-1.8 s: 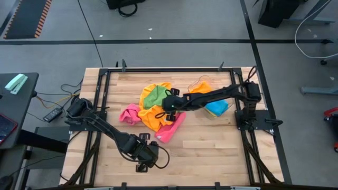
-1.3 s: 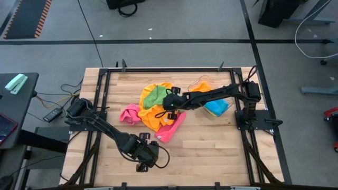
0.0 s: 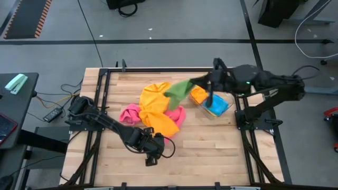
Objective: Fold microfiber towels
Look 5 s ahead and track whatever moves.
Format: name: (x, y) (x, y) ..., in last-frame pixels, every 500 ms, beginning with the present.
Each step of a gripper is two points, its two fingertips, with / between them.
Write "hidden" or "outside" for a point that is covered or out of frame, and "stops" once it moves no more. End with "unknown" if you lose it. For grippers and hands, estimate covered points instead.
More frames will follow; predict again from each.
green microfiber towel: (178, 93) (201, 141) (196, 151) (194, 156) (195, 156) (195, 156) (194, 155) (194, 153) stops
robot's left gripper: (157, 149)/(157, 149) (164, 151)/(164, 152) (165, 154)/(165, 155) (169, 152)/(169, 154) (175, 159)/(175, 163) (176, 159)/(174, 164) (177, 157)/(175, 163) (172, 161)/(172, 161) (161, 158)/(161, 158) (164, 156)/(163, 160) (172, 161)/(170, 167)
robot's right gripper: (190, 80)/(190, 80) (203, 122)/(203, 122) (205, 133)/(205, 133) (207, 128)/(207, 127) (216, 135)/(217, 129) (211, 139)/(211, 133) (203, 143)/(204, 136) (203, 143)/(204, 137) (202, 150)/(203, 144) stops

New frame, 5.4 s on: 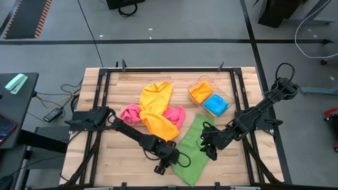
green microfiber towel: (193, 151) (193, 149) (188, 140) (183, 135) (181, 136) (177, 136) (172, 133) (167, 130) stops
robot's left gripper: (171, 162)/(170, 166) (172, 159)/(172, 159) (172, 135)/(172, 135) (157, 127)/(157, 127) (155, 126)/(155, 126) (151, 128)/(151, 129) (149, 103)/(149, 104) (150, 103)/(150, 108) (148, 105)/(149, 113) (147, 112)/(147, 117) (163, 129)/(164, 134)
robot's right gripper: (200, 151)/(201, 145) (201, 151)/(202, 145) (201, 150)/(201, 144) (197, 145)/(197, 139) (186, 138)/(187, 132) (190, 140)/(191, 135) (191, 141)/(192, 136) (183, 131)/(185, 124) (174, 128)/(175, 121) (173, 127)/(173, 126) (182, 120)/(182, 120)

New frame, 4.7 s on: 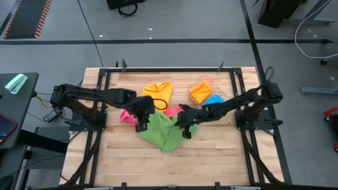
green microfiber towel: (167, 130) (170, 129) (171, 130) (178, 138) (189, 144) (194, 146) (194, 147) (194, 146) (193, 143) (188, 138) (188, 137)
robot's left gripper: (150, 119)/(150, 124) (169, 135)/(170, 140) (164, 153)/(164, 158) (150, 152)/(150, 158) (164, 159)/(164, 163) (177, 148)/(177, 152) (186, 134)/(186, 137) (192, 128)/(192, 131) (182, 119)/(182, 121) (168, 116)/(168, 116) (164, 116)/(164, 117)
robot's right gripper: (175, 125)/(175, 124) (183, 120)/(183, 120) (189, 125)/(189, 125) (197, 140)/(197, 140) (217, 145)/(217, 145) (213, 137)/(213, 132) (220, 149)/(221, 143) (222, 154)/(224, 148) (219, 154)/(220, 147) (208, 147)/(209, 141) (200, 148)/(200, 141)

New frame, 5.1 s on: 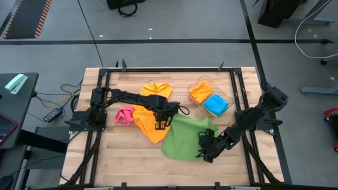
green microfiber towel: (188, 137) (195, 149) (197, 151) (197, 151) (196, 151) (193, 152) (192, 152) (196, 150) stops
robot's left gripper: (162, 117)/(162, 118) (166, 132)/(166, 134) (173, 146)/(173, 147) (174, 161)/(171, 166) (175, 152)/(174, 157) (160, 155)/(159, 160) (162, 155)/(162, 161) (175, 151)/(175, 156) (171, 163)/(169, 168) (166, 166)/(165, 171) (166, 166)/(165, 171)
robot's right gripper: (199, 152)/(200, 145) (213, 171)/(212, 164) (214, 151)/(214, 144) (210, 151)/(210, 144) (212, 150)/(212, 144) (214, 147)/(214, 141) (217, 145)/(218, 138) (227, 143)/(228, 136) (206, 149)/(206, 142) (205, 152)/(203, 147) (205, 151)/(204, 149)

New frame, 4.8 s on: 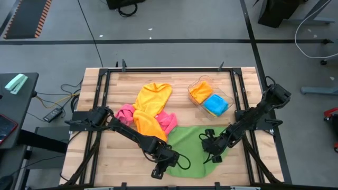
robot's right gripper: (204, 151)/(204, 149) (205, 154)/(205, 153) (206, 154)/(206, 152) (205, 151)/(205, 145) (204, 152)/(203, 148) (205, 152)/(205, 152) (206, 152)/(206, 152) (207, 154)/(207, 151) (211, 156)/(211, 153) (213, 152)/(213, 152) (217, 158)/(217, 158)

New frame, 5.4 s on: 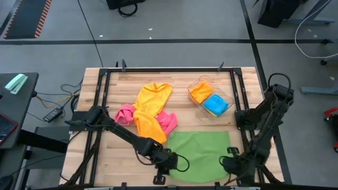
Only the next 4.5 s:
green microfiber towel: (199, 156) (200, 164) (200, 159) (200, 157) (200, 156) (201, 155) (201, 155) (201, 155) (201, 155) (194, 152)
robot's left gripper: (168, 175)/(168, 175) (167, 179)/(167, 179) (171, 158)/(171, 158) (172, 150)/(172, 151) (172, 148)/(172, 149) (172, 147)/(172, 148) (172, 145)/(173, 147) (175, 144)/(176, 151) (173, 153)/(173, 158) (173, 166)/(174, 170)
robot's right gripper: (230, 173)/(230, 173) (237, 175)/(237, 175) (232, 157)/(232, 157) (232, 155)/(232, 155) (234, 151)/(234, 151) (233, 150)/(234, 147) (232, 150)/(235, 145) (222, 155)/(225, 149) (220, 151)/(223, 147) (209, 138)/(211, 132)

